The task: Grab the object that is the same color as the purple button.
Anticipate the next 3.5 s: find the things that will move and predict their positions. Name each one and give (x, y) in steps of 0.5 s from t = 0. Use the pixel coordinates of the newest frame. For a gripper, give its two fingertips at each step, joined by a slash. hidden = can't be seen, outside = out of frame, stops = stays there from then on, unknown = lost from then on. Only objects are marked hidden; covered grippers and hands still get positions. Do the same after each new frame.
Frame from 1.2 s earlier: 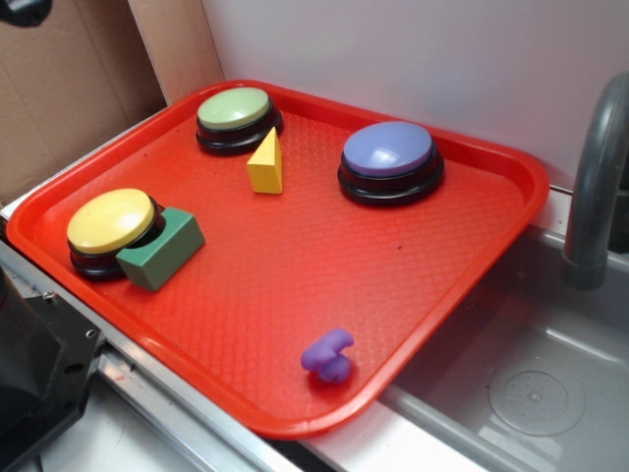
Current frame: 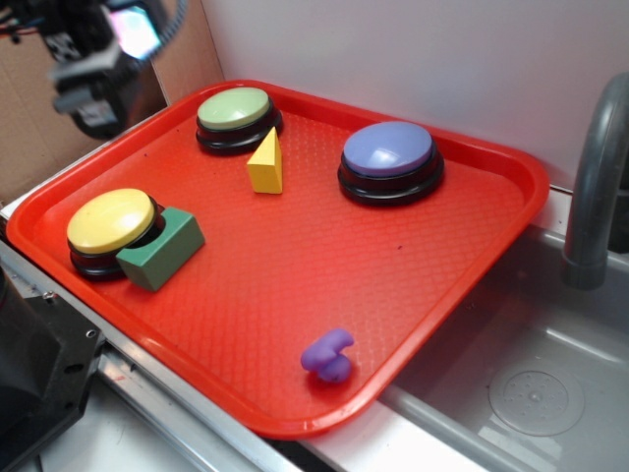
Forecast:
purple rubber duck: (328, 356) (328, 356) (328, 356) (328, 356) (330, 355) (319, 331) (245, 208) (175, 93)
robot's right gripper: (158, 46)/(131, 103) (312, 163)/(245, 215) (357, 254)/(280, 306) (364, 318)/(291, 373) (379, 346)/(314, 398) (357, 335)/(310, 384) (281, 194)/(265, 242) (168, 53)/(180, 85)

